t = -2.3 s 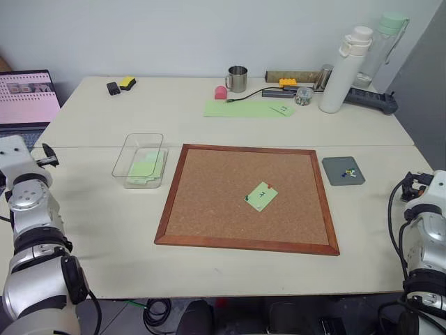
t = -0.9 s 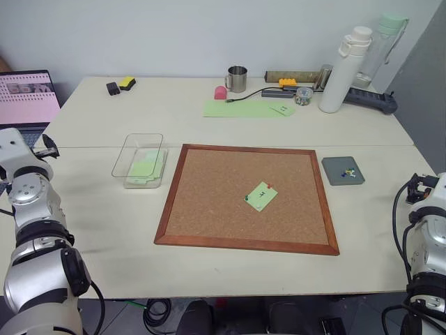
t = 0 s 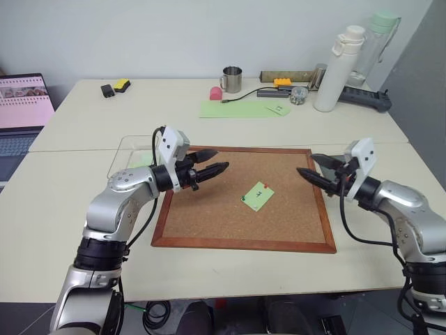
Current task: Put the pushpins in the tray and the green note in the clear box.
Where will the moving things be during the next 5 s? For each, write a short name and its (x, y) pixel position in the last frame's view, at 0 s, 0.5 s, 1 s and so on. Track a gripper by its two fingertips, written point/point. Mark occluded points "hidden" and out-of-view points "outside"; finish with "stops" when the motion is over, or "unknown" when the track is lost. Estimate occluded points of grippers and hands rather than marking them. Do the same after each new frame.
red pushpin: (266, 186) (267, 187) (269, 187) (270, 187) (279, 177) (288, 167) hidden (334, 170) stops
left gripper: (218, 151)/(229, 164) (219, 175)/(226, 182) (222, 192)/(226, 197) (224, 207)/(226, 209) stops
right gripper: (311, 156)/(296, 169) (291, 167)/(278, 178) (279, 174)/(270, 183) (270, 182)/(266, 187) (279, 173)/(276, 177) (288, 164)/(286, 167) (332, 152)/(329, 155) (341, 157)/(337, 159) (319, 161)/(310, 165) (277, 190)/(271, 197) (271, 193)/(266, 199)

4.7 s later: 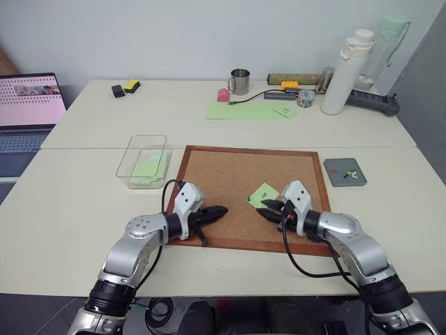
green note: (263, 198) (263, 197) (263, 197) (262, 197) (262, 197) (262, 197) (262, 196) (261, 196) (257, 190) (262, 186) (259, 177)
white pushpin: (261, 207) hidden hidden hidden hidden hidden hidden (337, 167) stops
green pushpin: (248, 199) (248, 199) (248, 199) (247, 199) (247, 199) (247, 199) (246, 199) (245, 199) (243, 190) (248, 195) (246, 193)
left gripper: (226, 207)/(228, 210) (226, 208)/(228, 210) (226, 208)/(228, 211) (226, 209)/(227, 211) (226, 210)/(227, 212) (226, 210)/(228, 212) (226, 210)/(228, 213) (226, 211)/(227, 213) (226, 211)/(227, 213) (226, 186)/(233, 192) (232, 182)/(239, 186)
right gripper: (261, 202)/(256, 209) (283, 184)/(278, 189) (312, 161)/(308, 164) (341, 153)/(339, 155) (330, 164)/(326, 167) (289, 167)/(281, 173) (268, 180)/(263, 185) (247, 193)/(245, 197) (242, 186)/(239, 190) (246, 193)/(245, 197) (243, 192)/(242, 196)

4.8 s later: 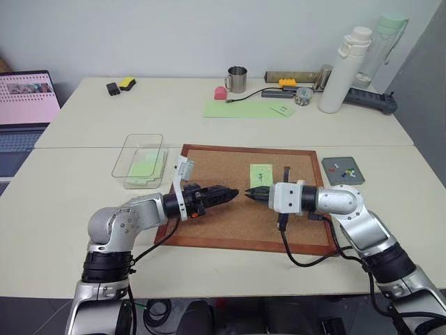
green note: (261, 178) (254, 177) (243, 172) (241, 171) (236, 169) (275, 171) (290, 176) (283, 170) (241, 151) (193, 157) (144, 164)
green pushpin: (248, 193) (242, 195) (231, 193) (231, 191) (232, 186) hidden hidden (344, 169) (343, 169) (346, 170) (349, 171)
left gripper: (231, 188)/(239, 192) (233, 174)/(240, 177) (244, 170)/(250, 173) (242, 168)/(246, 170) (238, 164)/(241, 165) (276, 169)/(278, 171) (291, 176)/(293, 178) (284, 170)/(287, 171) (242, 145)/(246, 147) (186, 143)/(195, 146) (130, 142)/(144, 144)
right gripper: (245, 191)/(245, 195) (239, 193)/(239, 197) (227, 192)/(228, 196) (228, 189)/(228, 193) (229, 184)/(229, 188) (315, 163)/(313, 166) (347, 157)/(343, 159) (351, 152)/(342, 154) (327, 141)/(317, 148) (285, 149)/(276, 160) (242, 158)/(236, 172)

